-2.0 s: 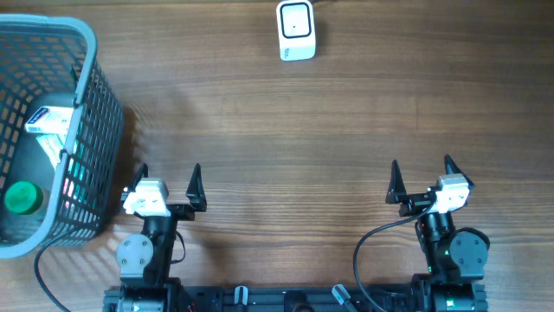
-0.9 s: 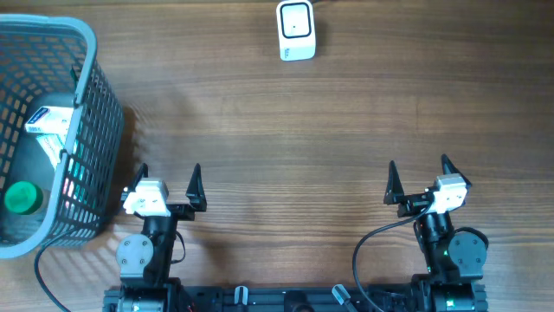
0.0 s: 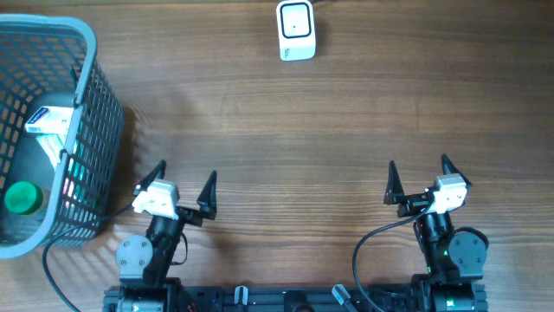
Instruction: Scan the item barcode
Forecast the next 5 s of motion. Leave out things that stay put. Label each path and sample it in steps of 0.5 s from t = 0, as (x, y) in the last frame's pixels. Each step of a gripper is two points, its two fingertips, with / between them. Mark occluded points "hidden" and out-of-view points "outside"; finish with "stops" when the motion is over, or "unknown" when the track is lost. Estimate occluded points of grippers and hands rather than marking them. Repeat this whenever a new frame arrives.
green-lidded jar: (26, 198) (26, 198) (26, 198) (26, 198) hidden hidden hidden (31, 192) (31, 190) hidden (86, 76)
teal wipes packet: (58, 151) (58, 151) hidden (58, 151) (58, 151) (58, 151) (58, 151) (58, 151) (58, 151) (58, 143) (59, 139)
robot's left gripper: (166, 162)/(210, 171) (161, 156)/(210, 172) (106, 93)/(162, 87) outside (30, 209)/(20, 165) (40, 209)/(33, 175) (44, 208)/(41, 187) (36, 207)/(36, 165) (37, 215)/(36, 179) (26, 162)/(25, 139) (120, 75)/(133, 52)

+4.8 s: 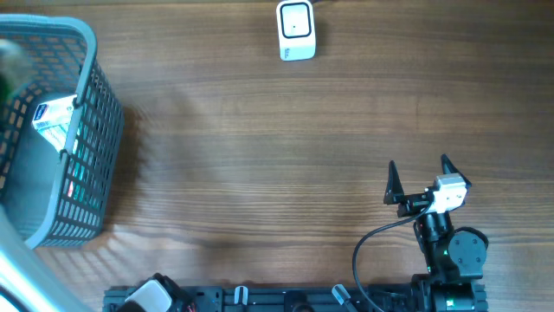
green-lidded jar: (9, 69) (201, 85) (219, 125) (254, 146) (275, 149) stops
robot's left gripper: outside (186, 87)/(208, 72) (210, 128)/(229, 117) (238, 143)/(259, 134) (250, 144)/(291, 138) (182, 93)/(235, 75) outside/(0, 36) outside (70, 197)/(77, 158) (77, 195)/(87, 156) (71, 196)/(80, 154)

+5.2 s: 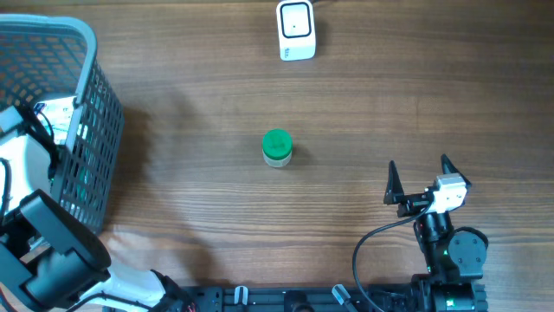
small red and white packet: hidden hidden (22, 132) (133, 123) (240, 146) (241, 150) (241, 150) (241, 150) (241, 150) (241, 150) hidden
teal wipes packet: (62, 132) (62, 132) (62, 136) (62, 137) (62, 139) (62, 139) (62, 139) hidden (19, 80) (149, 52) (330, 151)
white packet with blue logo: (56, 113) (56, 113) (56, 113) (56, 114) (56, 114) (56, 114) (56, 114) (58, 109) (56, 96) hidden (55, 93)
robot's left gripper: (81, 202)/(89, 162) (82, 198)/(86, 181) (34, 171)/(37, 149) (155, 122)/(169, 107) (229, 152)/(251, 142) (47, 66)/(88, 18) (18, 160)/(35, 118) (70, 157)/(89, 127) (42, 121)/(52, 105) (149, 72)/(166, 58) (322, 128)/(341, 127)

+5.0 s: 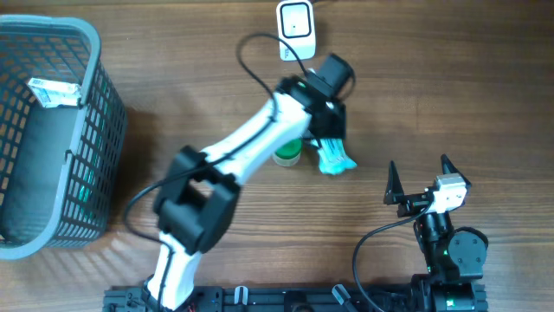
white packet with blue logo: (55, 93) (55, 93) (55, 93) (56, 93) (58, 93) (59, 93) (59, 94) (59, 108) (56, 127) (51, 146) (49, 150)
robot's left gripper: (322, 128)/(341, 127) (283, 50)/(333, 49) (8, 110)/(28, 55) (45, 142)/(76, 102) (74, 148)/(106, 118) (60, 135)/(83, 98) (55, 121)/(69, 82) (65, 116)/(72, 98) (70, 144)/(84, 108) (50, 185)/(64, 148) (54, 175)/(53, 137)

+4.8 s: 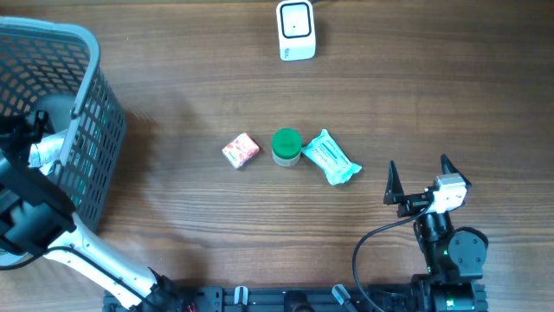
white packet with blue logo: (49, 150) (49, 150) (49, 150) (40, 132) (30, 113) (102, 105) (205, 168) (224, 186) stops
robot's left gripper: (46, 176)/(54, 136) (63, 168)/(54, 133) (59, 165)/(50, 130) (67, 160)/(64, 147) (34, 130)/(32, 115) (104, 110)/(111, 92) (216, 187)/(228, 176) (176, 120)/(219, 93) outside (76, 132)/(75, 129) (85, 159)/(82, 115)

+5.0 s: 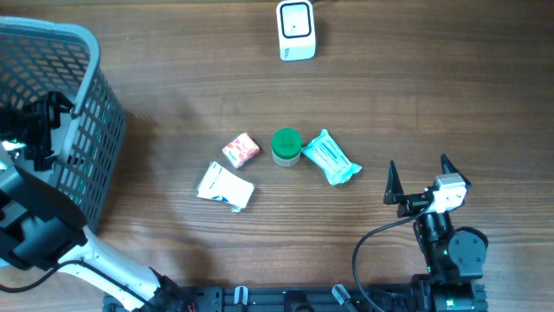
large green bag with red logo: (78, 178) (85, 178) (78, 171) (71, 166) (64, 167) (59, 158) (62, 150) (64, 159) (57, 159) (61, 92) (145, 84)
robot's left gripper: (85, 159)/(82, 115) (113, 188)/(113, 149) (77, 189)/(75, 151) (52, 172)/(60, 129) (100, 178)/(70, 154) (88, 166)/(88, 166) (33, 129)/(33, 129) (85, 173)/(57, 142) (77, 158)/(77, 158) (18, 118)/(18, 118) (195, 100)/(195, 99)

